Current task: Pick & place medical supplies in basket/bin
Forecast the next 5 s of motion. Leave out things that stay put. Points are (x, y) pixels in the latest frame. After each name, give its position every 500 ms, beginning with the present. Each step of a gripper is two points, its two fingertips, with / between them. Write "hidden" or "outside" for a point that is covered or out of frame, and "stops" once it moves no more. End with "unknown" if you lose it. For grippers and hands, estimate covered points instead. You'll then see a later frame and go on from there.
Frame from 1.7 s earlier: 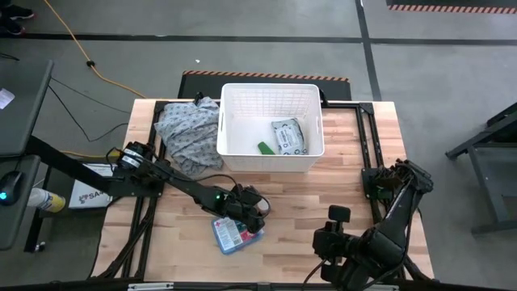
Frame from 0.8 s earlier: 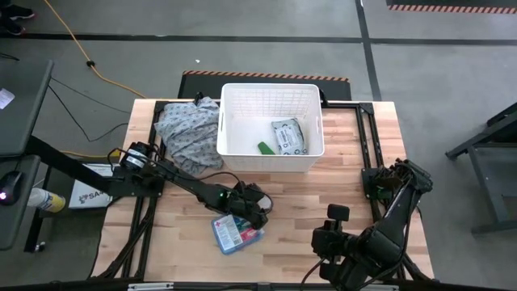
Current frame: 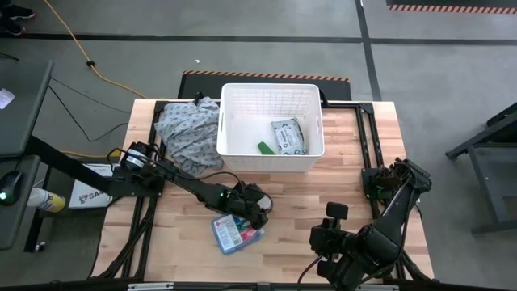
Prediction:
orange pill bottle with white cap: (262, 208) (262, 208) (266, 208) (275, 207) (279, 198) (272, 154) (264, 109) (258, 88) hidden (265, 118) hidden
robot's left gripper: (260, 198)/(270, 212) (262, 199)/(269, 210) (264, 202)/(271, 214) (274, 201)/(280, 216) (278, 188)/(283, 206) (271, 151)/(279, 169) (260, 101)/(270, 115) (251, 77)/(262, 86) (262, 94)/(271, 101) (265, 112)/(273, 121) (268, 116)/(276, 124)
robot's right gripper: (313, 237)/(314, 228) (313, 237)/(314, 228) (312, 237)/(313, 227) (311, 235)/(312, 225) (311, 224)/(314, 214) (320, 214)/(322, 204) (319, 214)/(321, 203) (316, 207)/(319, 197) (312, 199)/(315, 188) stops

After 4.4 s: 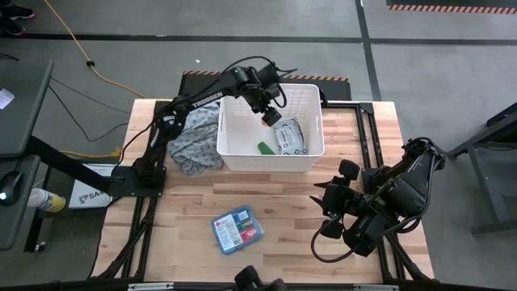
orange pill bottle with white cap: (265, 118) hidden hidden hidden hidden hidden hidden (256, 122) stops
robot's left gripper: (264, 112)/(272, 120) (266, 115)/(274, 124) (270, 121)/(278, 129) (275, 118)/(283, 126) (274, 113)/(283, 121) (276, 113)/(284, 121) (276, 113)/(286, 123) (280, 116)/(290, 127) (285, 105)/(293, 117) (267, 112)/(270, 130) (241, 167)/(235, 191)

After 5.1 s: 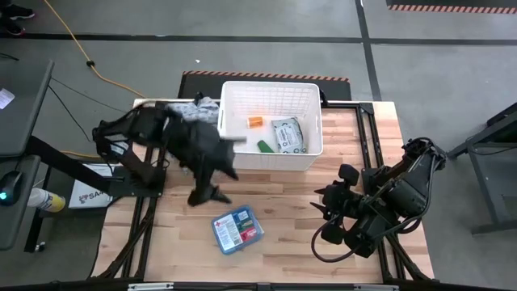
robot's left gripper: (236, 179)/(230, 203) (224, 200)/(227, 227) (210, 203)/(222, 224) (205, 206)/(220, 221) (194, 216)/(209, 230) (192, 223)/(206, 238) (192, 222)/(206, 237) (191, 224)/(206, 237) (192, 223)/(207, 237) (196, 225)/(210, 239) (198, 226)/(212, 239)
robot's right gripper: (311, 202)/(314, 192) (309, 208)/(312, 198) (301, 225)/(303, 215) (298, 228)/(302, 221) (282, 224)/(285, 220) (271, 224)/(273, 221) (271, 224)/(273, 222) (270, 224)/(272, 221) (269, 221)/(271, 219) (264, 221)/(266, 219) (260, 224)/(262, 222)

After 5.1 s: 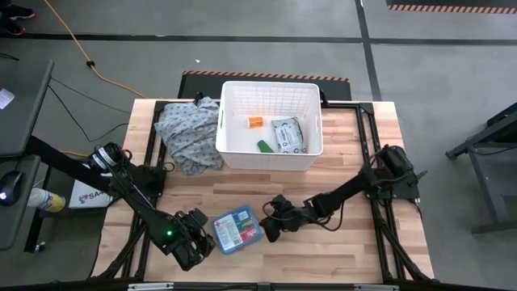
blue plastic first aid kit: (238, 230) (237, 230) (233, 231) (227, 233) (227, 235) (229, 236) (233, 235) (237, 235) stops
robot's left gripper: (198, 226)/(212, 239) (198, 226)/(213, 239) (200, 227)/(214, 240) (197, 229)/(211, 242) (200, 231)/(214, 244) (205, 235)/(219, 246) (207, 234)/(221, 245) (213, 230)/(227, 242) stops
robot's right gripper: (259, 225)/(260, 223) (258, 223)/(260, 221) (252, 230)/(254, 228) (249, 233)/(251, 231) (249, 233)/(250, 231) (249, 235)/(250, 232) (247, 235)/(249, 232) (244, 235)/(245, 233) (246, 238)/(247, 235) (255, 229)/(256, 226) (257, 224)/(259, 222)

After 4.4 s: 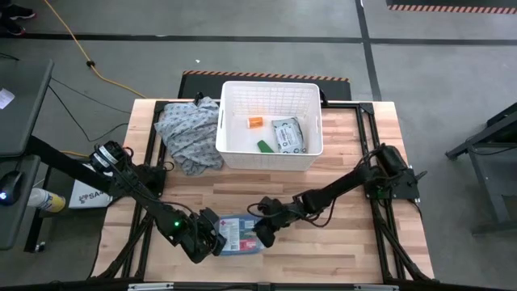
robot's right gripper: (252, 231)/(253, 228) (258, 225)/(259, 222) (256, 224)/(258, 222) (257, 227)/(259, 219) (267, 232)/(267, 222) (264, 224)/(263, 213) (262, 221)/(260, 211) (261, 226)/(259, 216) (254, 232)/(252, 222) (252, 234)/(249, 223) (248, 234)/(245, 223)

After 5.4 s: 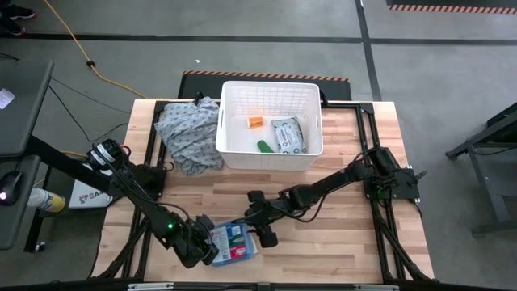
robot's left gripper: (212, 234)/(225, 247) (219, 223)/(231, 236) (222, 224)/(234, 237) (221, 225)/(233, 239) (220, 227)/(232, 240) (212, 231)/(224, 244) (207, 235)/(220, 248) (204, 238)/(217, 251) (203, 241)/(217, 252) (199, 246)/(215, 255) (204, 250)/(218, 260)
robot's right gripper: (246, 234)/(243, 223) (232, 234)/(229, 223) (234, 235)/(232, 223) (234, 234)/(232, 223) (234, 232)/(232, 220) (231, 233)/(228, 221) (245, 236)/(238, 224) (257, 239)/(248, 228) (254, 225)/(244, 216) (250, 222)/(240, 214) (250, 232)/(240, 226)

